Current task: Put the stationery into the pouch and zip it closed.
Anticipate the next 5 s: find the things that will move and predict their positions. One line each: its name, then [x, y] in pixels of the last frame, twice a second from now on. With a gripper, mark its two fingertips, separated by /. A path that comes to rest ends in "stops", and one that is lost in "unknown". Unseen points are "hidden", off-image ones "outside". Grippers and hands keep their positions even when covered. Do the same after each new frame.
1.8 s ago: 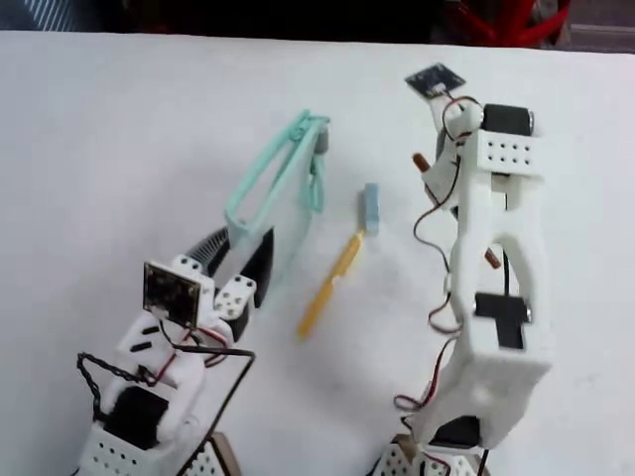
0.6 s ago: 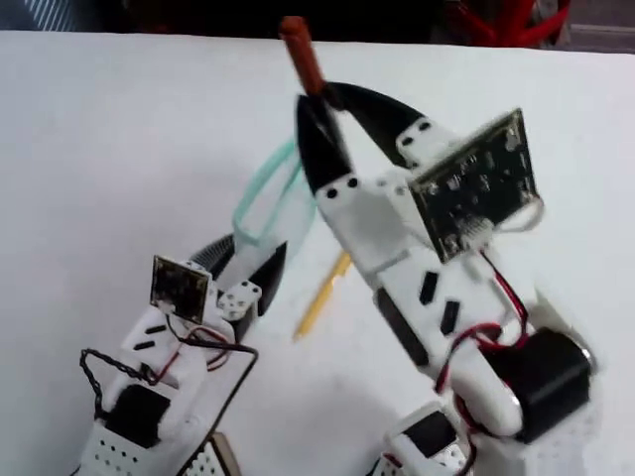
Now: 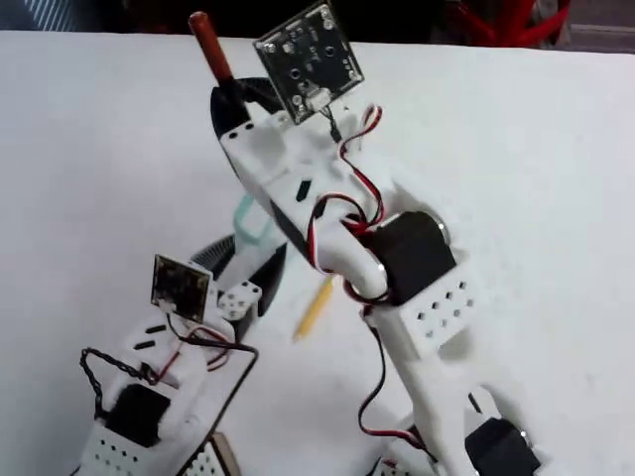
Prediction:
red-brown pen: [243, 119] [260, 154] [268, 177] hidden hidden hidden hidden hidden hidden hidden hidden
left gripper: [272, 231]/[288, 241] [272, 231]/[287, 241] [272, 231]/[287, 241] [272, 231]/[287, 241] [272, 231]/[287, 241] [267, 229]/[283, 239] [260, 226]/[275, 235] stops
right gripper: [215, 87]/[238, 79] [234, 130]/[253, 122] [244, 156]/[264, 147] [260, 164]/[294, 146] [325, 149]/[372, 134] [395, 149]/[440, 145] [371, 194]/[405, 189] [365, 200]/[397, 195] [359, 205]/[388, 201] [360, 205]/[380, 202] [361, 207]/[379, 204]

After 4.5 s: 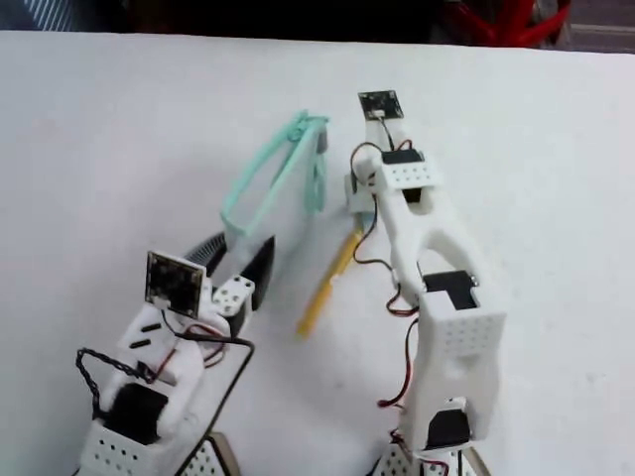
light blue eraser: [369, 208] [370, 211] hidden [317, 137] [255, 138] [241, 154] [251, 158] [252, 160] [254, 158] [270, 142] hidden
right gripper: [360, 205]/[380, 202] [361, 207]/[379, 204] [376, 186]/[396, 182] [312, 136]/[337, 120] [234, 131]/[257, 110] [221, 150]/[243, 129] [230, 164]/[260, 132] [257, 156]/[290, 122] [252, 164]/[287, 133] [252, 161]/[285, 137] [256, 158]/[287, 134]

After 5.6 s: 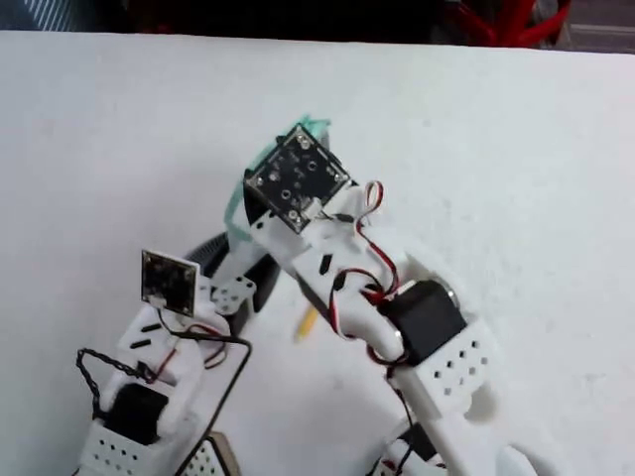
yellow pen: [329, 284] [329, 284] [329, 284] [329, 284] [335, 265] [356, 218] [376, 171] [358, 135] [283, 114] [281, 134] [279, 154]
right gripper: [247, 170]/[279, 137] [287, 194]/[320, 172] [327, 218]/[360, 207] [346, 241]/[377, 236] [348, 231]/[375, 227] [372, 178]/[398, 176] [396, 125]/[421, 125] [374, 84]/[399, 82] [283, 62]/[311, 52] [284, 78]/[317, 67] [286, 94]/[323, 83]

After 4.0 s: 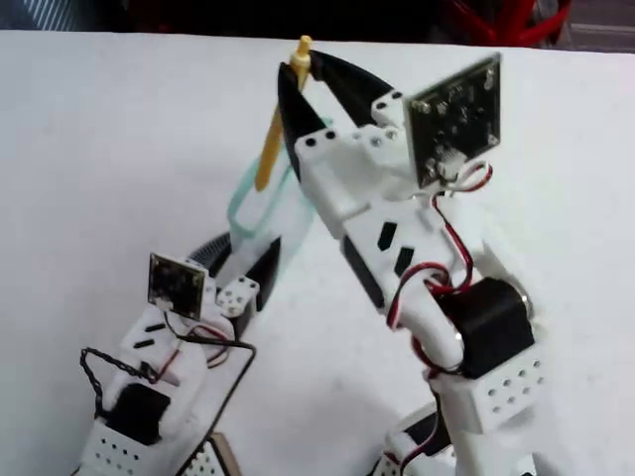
translucent pouch with teal zipper: [278, 203] [278, 203] [278, 203] [278, 203] [278, 203] [278, 203] [273, 202] [267, 200] [262, 199] [318, 215] [349, 230]
yellow pen: [283, 114] [281, 134] [279, 154] [278, 170] [281, 174] [278, 174] [270, 177] [261, 179] [254, 179] [347, 220] [347, 224]
left gripper: [265, 226]/[281, 236] [265, 226]/[281, 236] [265, 226]/[281, 236] [265, 226]/[281, 236] [265, 226]/[281, 236] [265, 226]/[281, 236] [269, 230]/[285, 240] [260, 227]/[275, 236] [239, 220]/[253, 225] [286, 241]/[298, 255] [311, 258]/[321, 277]
right gripper: [283, 62]/[311, 52] [284, 78]/[317, 67] [286, 94]/[323, 83] [286, 108]/[324, 97] [284, 115]/[305, 108] [285, 113]/[297, 109] [275, 116]/[285, 112] [312, 131]/[322, 128] [387, 150]/[397, 147] [433, 212]/[467, 202] [437, 246]/[488, 231]

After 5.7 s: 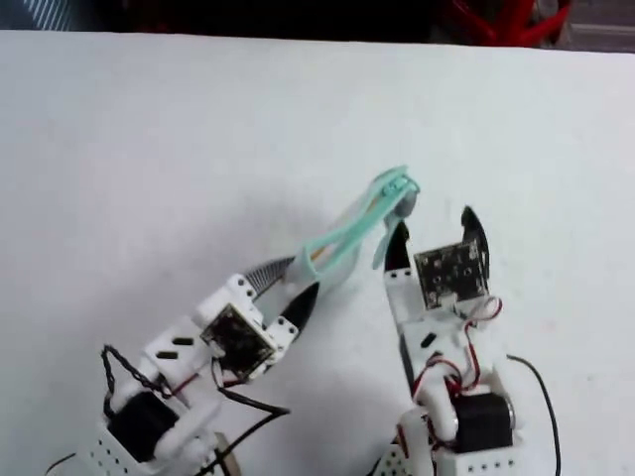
translucent pouch with teal zipper: [348, 234] [348, 234] [348, 234] [348, 234] [346, 236] [340, 241] [338, 249] [335, 249] stops
yellow pen: [346, 227] [346, 227] [346, 227] [346, 227] [344, 229] hidden hidden [322, 255] [321, 256] hidden hidden
right gripper: [402, 220]/[467, 205] [393, 205]/[440, 191] [414, 189]/[432, 181] [388, 208]/[407, 196] [352, 239]/[372, 229] [307, 272]/[324, 259] [297, 285]/[313, 270] [348, 288]/[390, 239] [388, 236]/[439, 176] [377, 218]/[408, 155] [363, 214]/[372, 169]

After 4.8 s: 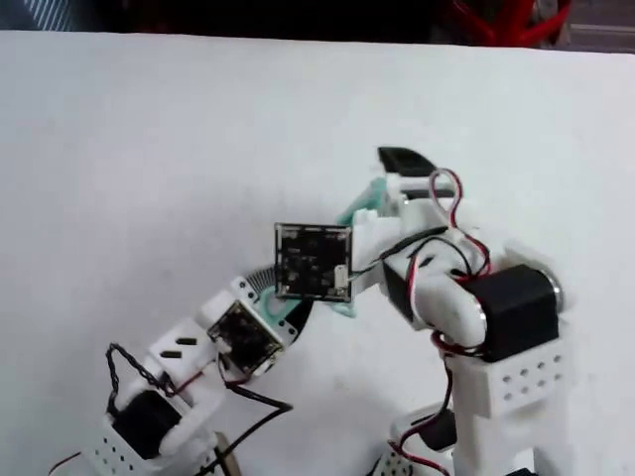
translucent pouch with teal zipper: [332, 249] [331, 263] [324, 276] [320, 253] [322, 220] [325, 223] [325, 224] [325, 223] [320, 225] [313, 230] [303, 237]
left gripper: [309, 264]/[317, 283] [305, 264]/[316, 289] [273, 252]/[302, 291] [228, 241]/[284, 278] [255, 252]/[316, 291] [298, 247]/[347, 288] [304, 239]/[337, 269] [305, 232]/[321, 249] [269, 208]/[284, 222] [223, 186]/[237, 199] [177, 177]/[189, 190]
right gripper: [364, 214]/[379, 149] [367, 228]/[373, 198] [368, 252]/[377, 230] [362, 251]/[375, 232] [364, 242]/[379, 226] [369, 246]/[384, 230] [370, 247]/[385, 231] [370, 246]/[385, 230] [364, 250]/[379, 235] [360, 255]/[375, 240] [358, 259]/[372, 244]

